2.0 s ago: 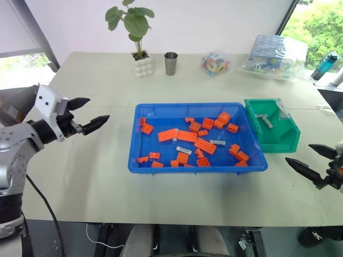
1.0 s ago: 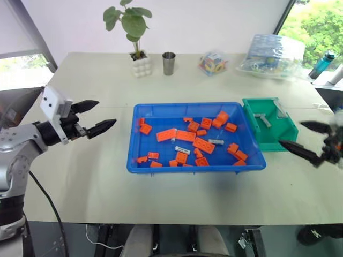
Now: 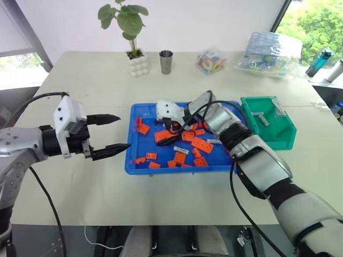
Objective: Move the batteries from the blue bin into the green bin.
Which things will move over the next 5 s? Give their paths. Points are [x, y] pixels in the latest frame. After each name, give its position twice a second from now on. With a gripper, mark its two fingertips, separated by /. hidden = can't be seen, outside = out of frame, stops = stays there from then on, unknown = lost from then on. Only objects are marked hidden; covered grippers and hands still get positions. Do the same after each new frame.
long orange brick: [165, 135] [160, 134] [173, 110] [193, 127] [210, 124] [212, 128] [212, 128] [212, 128] [213, 128] [211, 128] [214, 129]
grey battery: hidden hidden [171, 135] [171, 135] [171, 135] [173, 135] [172, 135] [202, 119] [250, 105] [257, 128] hidden
left gripper: [121, 118]/[131, 145] [120, 115]/[130, 141] [124, 112]/[135, 138] [131, 109]/[141, 134] [131, 109]/[140, 134] [132, 110]/[141, 136] [132, 111]/[141, 138] [135, 110]/[144, 136] [142, 110]/[150, 137] [146, 108]/[154, 135] [148, 109]/[156, 136]
right gripper: [155, 124]/[156, 145] [158, 129]/[158, 140] [171, 103]/[169, 115] [193, 122]/[189, 132] [207, 110]/[197, 128] [170, 122]/[164, 140] [172, 127]/[167, 144] [204, 113]/[196, 125] [254, 88]/[240, 102] [258, 85]/[240, 102] [209, 123]/[198, 140]

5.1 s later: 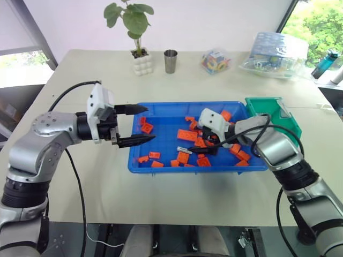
grey battery: [184, 150] [183, 149] [183, 149] [183, 149] [190, 131] [260, 109] [259, 133] hidden hidden hidden hidden
left gripper: [148, 110]/[156, 137] [145, 110]/[153, 137] [145, 107]/[154, 134] [145, 106]/[154, 134] [145, 105]/[154, 132] [150, 107]/[158, 134] [152, 105]/[160, 132] [151, 105]/[159, 132] [148, 104]/[157, 131] [149, 103]/[157, 130] [150, 102]/[158, 129]
right gripper: [197, 133]/[187, 149] [191, 137]/[190, 145] [189, 140]/[188, 150] [186, 142]/[183, 152] [193, 129]/[191, 134] [265, 102]/[259, 108] [258, 102]/[247, 115] [222, 130]/[219, 145] [218, 134]/[214, 144] [220, 135]/[215, 143] [224, 134]/[218, 147]

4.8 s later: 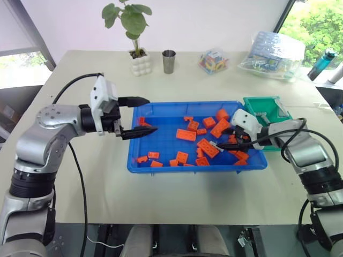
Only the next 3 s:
grey battery: [217, 146] [221, 141] [222, 140] [223, 137] [250, 104] [260, 114] [261, 115]
left gripper: [150, 101]/[158, 128] [150, 102]/[158, 129] [150, 102]/[158, 130] [151, 103]/[158, 130] [151, 104]/[159, 130] [147, 101]/[155, 128] [131, 95]/[140, 121]
right gripper: [222, 132]/[216, 145] [226, 136]/[222, 151] [222, 134]/[218, 147] [220, 131]/[217, 139] [253, 99]/[244, 107] [278, 106]/[260, 123] [292, 122]/[281, 142]

